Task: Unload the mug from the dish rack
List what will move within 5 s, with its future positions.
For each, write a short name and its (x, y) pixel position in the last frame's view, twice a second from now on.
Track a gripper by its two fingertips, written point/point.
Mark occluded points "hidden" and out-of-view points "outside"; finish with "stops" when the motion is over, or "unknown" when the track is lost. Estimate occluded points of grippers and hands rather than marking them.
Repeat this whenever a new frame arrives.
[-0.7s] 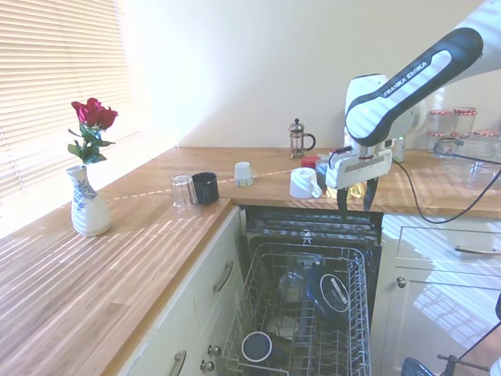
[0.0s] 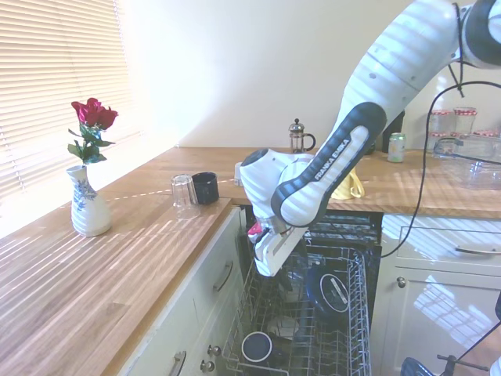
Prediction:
dark blue mug: (259, 354) (259, 354) (259, 354) (259, 353) (257, 351) (256, 350) (255, 344) (252, 333) (250, 304) (262, 262) (275, 218)
gripper: (304, 266)/(290, 288) (283, 311)/(277, 339) (284, 329)/(280, 356) (279, 331)/(275, 358) (276, 335)/(275, 359) (277, 339)/(276, 350) (276, 344)/(276, 346) (271, 332)/(271, 333) (270, 304)/(270, 304) (277, 268)/(277, 268) (299, 224)/(298, 225)

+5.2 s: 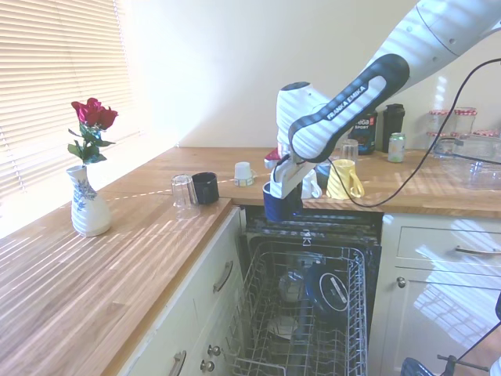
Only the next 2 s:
dark blue mug: (279, 201) (267, 185) (269, 183) (271, 181) (272, 179)
gripper: (295, 210)/(295, 210) (279, 193)/(279, 193) (282, 193)/(282, 193) (281, 189)/(281, 189) (281, 188)/(281, 188)

